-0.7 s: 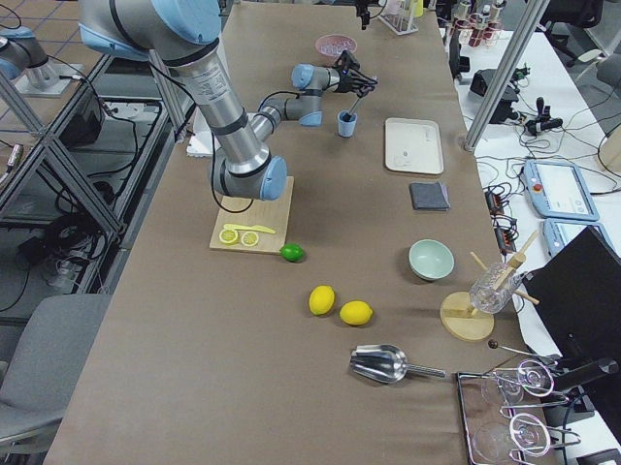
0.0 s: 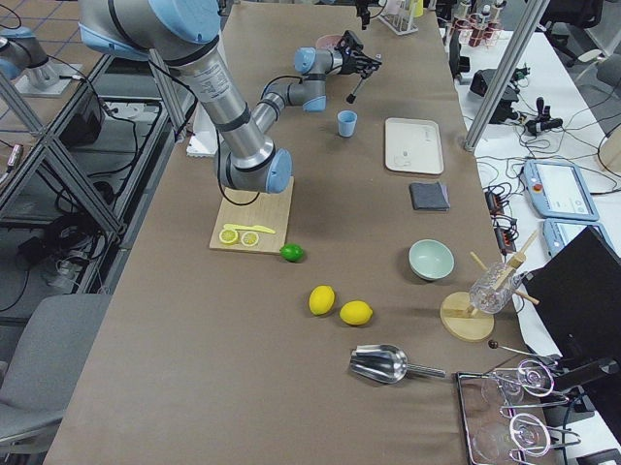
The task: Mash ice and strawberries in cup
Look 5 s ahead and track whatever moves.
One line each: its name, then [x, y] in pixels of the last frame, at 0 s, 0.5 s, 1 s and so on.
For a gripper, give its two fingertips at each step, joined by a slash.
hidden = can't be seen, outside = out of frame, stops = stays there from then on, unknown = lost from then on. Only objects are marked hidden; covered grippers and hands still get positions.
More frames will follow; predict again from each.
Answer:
steel muddler with black tip: [361, 83] [376, 104] [391, 124] [397, 153] [378, 205] [368, 229] [364, 237] [360, 244] [359, 250] stops
robot's left gripper: [358, 20]/[363, 32] [359, 19]/[364, 31] [367, 14]/[371, 27] [373, 16]/[375, 28] [374, 22]/[374, 34] [375, 27]/[374, 40] [377, 31]/[375, 44] stops
robot's right gripper: [375, 64]/[378, 69] [391, 44]/[395, 48] [418, 87]/[421, 93] [418, 168]/[419, 175] [400, 210]/[400, 216] [382, 239]/[383, 245] [377, 250]/[379, 256] [378, 251]/[379, 257] [383, 244]/[384, 255] [387, 234]/[389, 255] [384, 234]/[388, 257]

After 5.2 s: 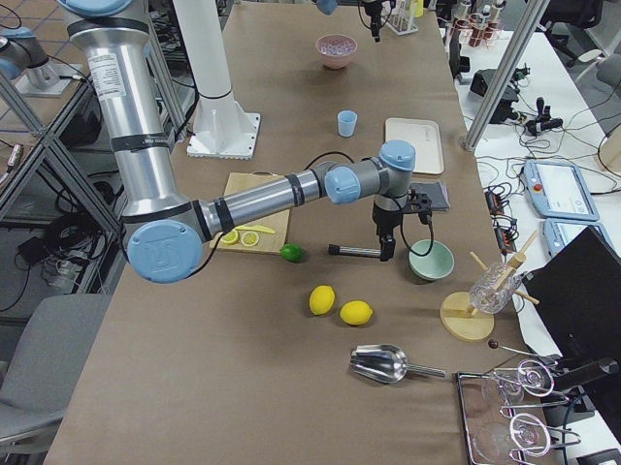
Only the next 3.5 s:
robot's left gripper: [379, 29]/[377, 42] [388, 9]/[387, 22] [384, 1]/[383, 12] outside/[383, 2] outside outside stops
robot's right gripper: [373, 244]/[378, 269] [338, 285]/[341, 318] [325, 298]/[324, 333] [325, 299]/[324, 334] [325, 300]/[324, 335] [328, 299]/[326, 334] [329, 303]/[328, 339] [330, 310]/[330, 346]

